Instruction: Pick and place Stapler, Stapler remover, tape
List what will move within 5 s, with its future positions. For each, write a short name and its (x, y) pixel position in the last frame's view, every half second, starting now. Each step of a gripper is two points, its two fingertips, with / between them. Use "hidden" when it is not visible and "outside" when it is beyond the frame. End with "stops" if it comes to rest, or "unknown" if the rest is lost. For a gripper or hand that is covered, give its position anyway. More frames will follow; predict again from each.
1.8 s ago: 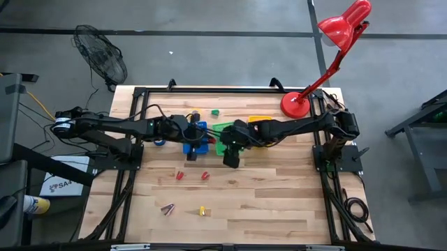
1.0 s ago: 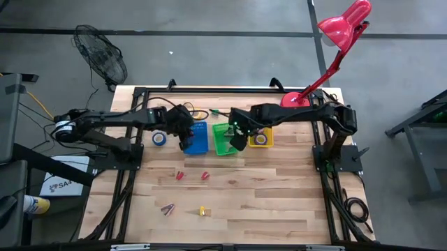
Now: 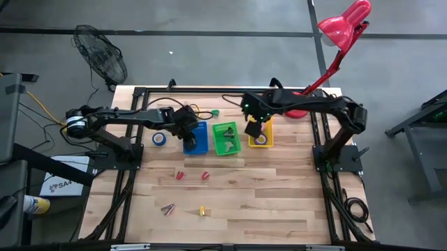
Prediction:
blue tape roll: (159, 139) (159, 139) (159, 139) hidden hidden hidden hidden (161, 142) (178, 129) (199, 114) (216, 110)
robot's left gripper: (195, 136)/(198, 142) (190, 125)/(193, 131) (161, 134)/(167, 139) (158, 136)/(164, 141) (158, 138)/(164, 143) (161, 140)/(166, 145) (163, 144)/(168, 149) (165, 146)/(167, 148) (175, 137)/(176, 138) (208, 113)/(209, 115) (222, 105)/(222, 108)
robot's right gripper: (251, 126)/(256, 117) (267, 123)/(273, 115) (273, 123)/(279, 116) (273, 124)/(279, 116) (273, 124)/(279, 116) (273, 125)/(278, 117) (273, 125)/(278, 117) (273, 126)/(278, 118) (272, 126)/(277, 117) (261, 120)/(265, 111) (244, 99)/(248, 89)

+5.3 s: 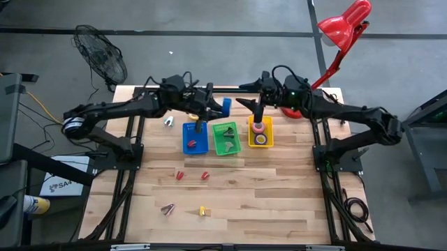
blue tape roll: (226, 107) (229, 107) (229, 107) (229, 107) (230, 107) (238, 110) (251, 115) (260, 125) hidden hidden hidden
robot's left gripper: (229, 111)/(229, 114) (232, 112)/(231, 114) (232, 112)/(231, 115) (232, 113)/(231, 116) (232, 112)/(231, 117) (230, 106)/(229, 115) (224, 96)/(224, 106) (212, 94)/(213, 104) (207, 97)/(207, 107) (205, 99)/(205, 109) (202, 98)/(203, 108)
robot's right gripper: (236, 98)/(239, 88) (234, 105)/(236, 94) (230, 107)/(232, 97) (230, 103)/(231, 100) (231, 102)/(231, 102) (236, 103)/(236, 103) (257, 112)/(257, 111) (267, 126)/(268, 126) (267, 136)/(267, 136) stops

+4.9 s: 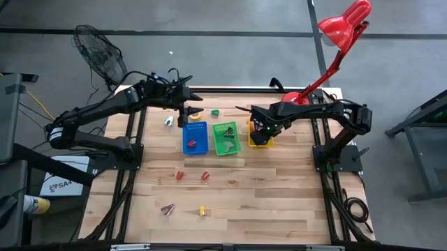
robot's left gripper: (202, 99)/(203, 108) (194, 93)/(197, 101) (183, 95)/(187, 101) (184, 105)/(189, 109) (188, 108)/(192, 112) (187, 106)/(191, 111) (187, 107)/(192, 112) (187, 108)/(192, 112) (185, 108)/(189, 113) (178, 110)/(183, 115) (180, 110)/(183, 114)
robot's right gripper: (265, 137)/(267, 136) (262, 135)/(269, 132) (267, 119)/(274, 116) (273, 110)/(280, 107) stops

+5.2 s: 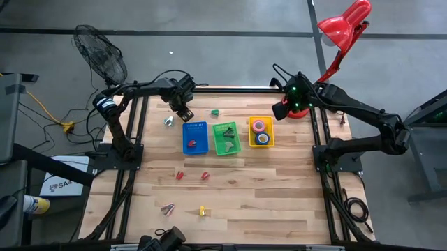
yellow tape roll: hidden hidden hidden hidden (205, 93) (224, 86) (242, 83) (250, 86) (252, 87) (253, 90) (259, 98)
robot's left gripper: (180, 111)/(182, 113) (181, 112)/(182, 113) (181, 112)/(182, 113) (184, 107)/(185, 108) (195, 93)/(196, 94) (223, 74)/(223, 76) (246, 77)/(245, 79) (250, 77)/(250, 79) (251, 77)/(251, 79) (250, 76)/(250, 81) (240, 66)/(241, 77)
robot's right gripper: (274, 110)/(281, 107) (275, 110)/(281, 107) (275, 110)/(281, 107) (274, 110)/(281, 106) (269, 111)/(274, 106) (256, 105)/(259, 97) (249, 95)/(252, 86) (247, 98)/(249, 88) (247, 94)/(248, 92) (248, 96)/(248, 95) (255, 104)/(255, 103)

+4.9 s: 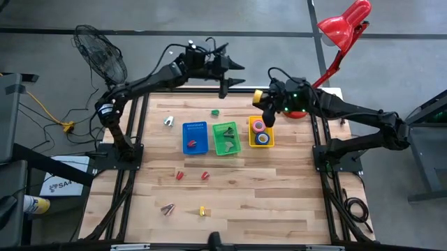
yellow tape roll: (258, 97) (265, 104) hidden hidden hidden (259, 127) stops
robot's left gripper: (243, 67)/(244, 78) (222, 64)/(224, 76) (214, 72)/(216, 83) (206, 77)/(208, 88) (198, 81)/(200, 91) (193, 82)/(195, 92) (186, 82)/(188, 93) (180, 82)/(183, 92) (174, 94)/(177, 103) (162, 105)/(167, 113) (163, 113)/(170, 119)
robot's right gripper: (253, 102)/(253, 102) (258, 115)/(258, 114) (260, 128)/(261, 128) (261, 132)/(261, 132) (259, 134)/(260, 133) (257, 133)/(258, 132) (256, 133)/(258, 131) (256, 133)/(261, 129) (255, 130)/(261, 125) (257, 123)/(264, 118) (257, 123)/(264, 118)

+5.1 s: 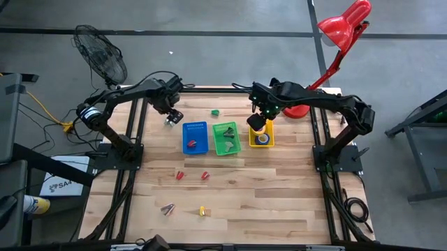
robot's left gripper: (165, 112)/(172, 118) (165, 112)/(175, 119) (164, 118)/(173, 125) (164, 120)/(174, 127) (165, 120)/(175, 126) (165, 120)/(175, 124) (166, 122)/(172, 124) (167, 123)/(170, 125) (175, 111)/(177, 113) (201, 91)/(202, 94) (219, 95)/(219, 100)
robot's right gripper: (257, 123)/(264, 118) (257, 123)/(264, 118) (257, 124)/(263, 119) (257, 124)/(263, 118) (257, 124)/(263, 119) (257, 124)/(263, 118) (258, 124)/(263, 118) (258, 124)/(263, 118) (253, 122)/(257, 115) (237, 112)/(240, 105) (226, 103)/(228, 94)

